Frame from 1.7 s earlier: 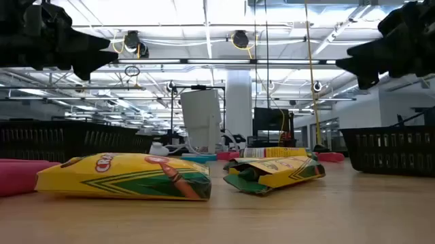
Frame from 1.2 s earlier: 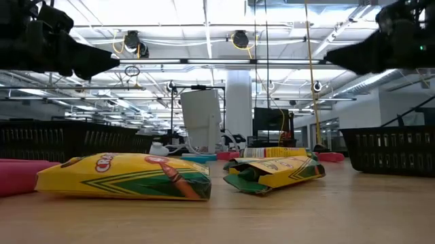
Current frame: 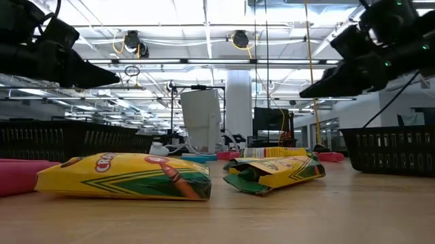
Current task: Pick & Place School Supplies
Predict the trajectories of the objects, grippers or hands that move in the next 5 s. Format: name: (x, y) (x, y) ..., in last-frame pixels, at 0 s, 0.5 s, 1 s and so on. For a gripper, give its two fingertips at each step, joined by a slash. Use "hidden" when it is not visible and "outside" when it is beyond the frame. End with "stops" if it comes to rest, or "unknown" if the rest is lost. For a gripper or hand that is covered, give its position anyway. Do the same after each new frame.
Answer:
red-handled pliers: (318, 157) (318, 157) (318, 157) (318, 157) (318, 157) (318, 157) (318, 157) (318, 157) (320, 157) (303, 142) (308, 113)
robot's right gripper: (303, 91)/(300, 92) (274, 99)/(270, 99) (320, 122)/(316, 120) (328, 127)/(328, 127) (329, 143)/(331, 146) (332, 152)/(334, 152) (333, 144)/(335, 144) (330, 160)/(333, 160) (327, 162)/(327, 162) (306, 144)/(306, 143) (319, 117)/(319, 116)

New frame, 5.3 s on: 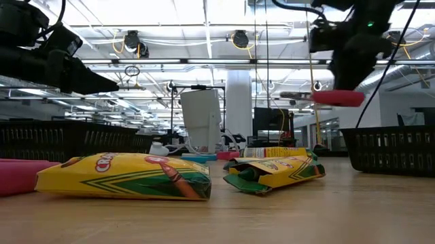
red-handled pliers: (324, 98) (346, 99) (367, 101) (365, 99) (268, 82) (200, 48) (180, 38) (179, 36) (179, 35) (179, 36) (179, 39)
robot's left gripper: (120, 88)/(118, 86) (119, 92)/(117, 90) (119, 92)/(117, 90) (119, 92)/(117, 89) (120, 88)/(116, 83) (123, 44)/(110, 28) (166, 36)/(154, 19) (178, 26)/(163, 8) (178, 23)/(164, 5) (181, 11)/outside (197, 23)/(191, 12)
robot's right gripper: (337, 104)/(336, 104) (400, 101)/(398, 101) (430, 112)/(427, 113) (379, 106)/(376, 107) (262, 102)/(260, 103) (199, 68)/(199, 69) (182, 54)/(182, 55) stops

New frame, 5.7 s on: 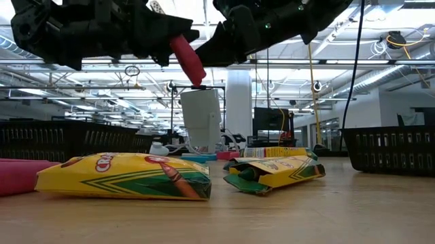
red-handled pliers: (179, 44) (156, 42) (115, 60) (80, 86) (63, 106) (67, 110) (73, 110) (73, 109) (74, 108) (62, 120) (52, 133)
robot's left gripper: (196, 31)/(190, 23) (180, 29)/(174, 22) (137, 59)/(130, 54) (109, 70)/(99, 63) (99, 87)/(97, 86) (110, 65)/(108, 63) (114, 96)/(113, 94) (112, 103)/(112, 101) (115, 94)/(114, 91) (108, 104)/(101, 86) (116, 88)/(113, 74)
robot's right gripper: (185, 63)/(186, 64) (198, 64)/(201, 64) (219, 70)/(217, 70) (239, 55)/(237, 56) (242, 56)/(239, 57) (242, 56)/(239, 58) (243, 58)/(241, 59) (244, 59)/(241, 60) (245, 60)/(242, 61) stops

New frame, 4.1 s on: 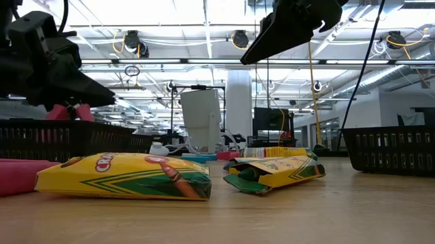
red-handled pliers: (70, 111) (60, 122) (50, 136) stops
red-handled pliers: (238, 156) (238, 156) (238, 156) (238, 156) (238, 156) (238, 156) (238, 156) (238, 156) (240, 152) (234, 132) (216, 88)
robot's left gripper: (112, 99)/(111, 96) (110, 104)/(102, 84) (115, 92)/(114, 82) (110, 98)/(110, 94) (107, 114)/(108, 113) (102, 104)/(102, 104) (122, 73)/(123, 71) (132, 71)/(134, 68) (134, 74)/(136, 71) stops
robot's right gripper: (246, 61)/(242, 62) (246, 61)/(243, 62) (246, 62)/(243, 63) (231, 70)/(227, 74) (233, 71)/(228, 75) (233, 71)/(228, 74) (241, 117)/(239, 114) (246, 127)/(243, 124) (237, 159)/(233, 155) (238, 162)/(237, 162) (224, 107)/(224, 107)

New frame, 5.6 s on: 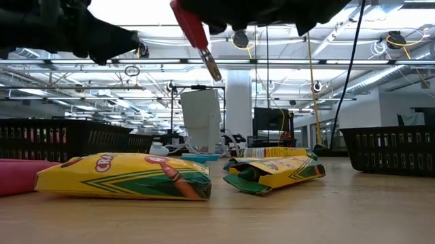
red-handled pliers: (195, 36) (194, 37) (193, 40) (192, 43) (192, 43) (190, 46) (170, 45) (131, 50) (90, 59) (75, 73) (58, 105)
black plastic basket: (58, 144) (58, 144) (58, 144) (58, 144) (58, 144) (58, 144) (58, 144) (58, 144) (58, 144) (58, 144) (39, 143)
robot's left gripper: (139, 42)/(134, 34) (167, 38)/(161, 29) (179, 24)/(173, 13) (181, 22)/(175, 11) (189, 23)/(185, 13) (190, 26)/(189, 24) (186, 34)/(185, 32) (137, 42)/(135, 40) (108, 41)/(105, 39) (96, 59)/(93, 57) (80, 94)/(77, 92)
robot's right gripper: (180, 3)/(179, 4) (176, 1)/(176, 2) (175, 12)/(174, 13) (175, 10)/(174, 11) (175, 10)/(174, 11) (175, 12)/(174, 14) (179, 36)/(176, 41) (203, 40)/(199, 45) (226, 56)/(223, 60) (232, 56)/(227, 60) (233, 55)/(228, 60)

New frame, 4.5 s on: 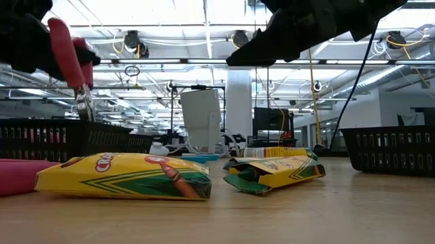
red-handled pliers: (75, 73) (58, 105) (27, 117) (8, 123) (8, 123) (8, 123) (9, 123) (18, 124) (33, 127) (36, 128) (37, 129)
black plastic basket: (58, 144) (39, 143) (37, 143) (35, 143) (35, 143) (35, 143) (35, 143) (41, 144) (51, 145) stops
yellow Crayola crayon box: (124, 177) (124, 177) (124, 177) (124, 177) (124, 177) (124, 177) (124, 177) (124, 177) (123, 177) (118, 178) (115, 179)
red-handled pliers: (34, 176) (34, 176) (34, 176) (34, 176) (34, 176) (34, 176) (34, 176) (34, 176) (30, 176) (16, 175) (19, 175)
robot's left gripper: (96, 59)/(93, 57) (80, 94)/(77, 92) (78, 83)/(59, 73) (88, 46)/(75, 36) (69, 42)/(42, 18) outside outside outside outside outside (19, 159)/outside
robot's right gripper: (232, 56)/(227, 60) (233, 55)/(228, 60) (233, 55)/(228, 60) (238, 58)/(231, 64) (263, 90)/(252, 94) (274, 89)/(262, 93) (291, 82)/(276, 89) (300, 85)/(283, 91) (306, 95)/(288, 99) stops

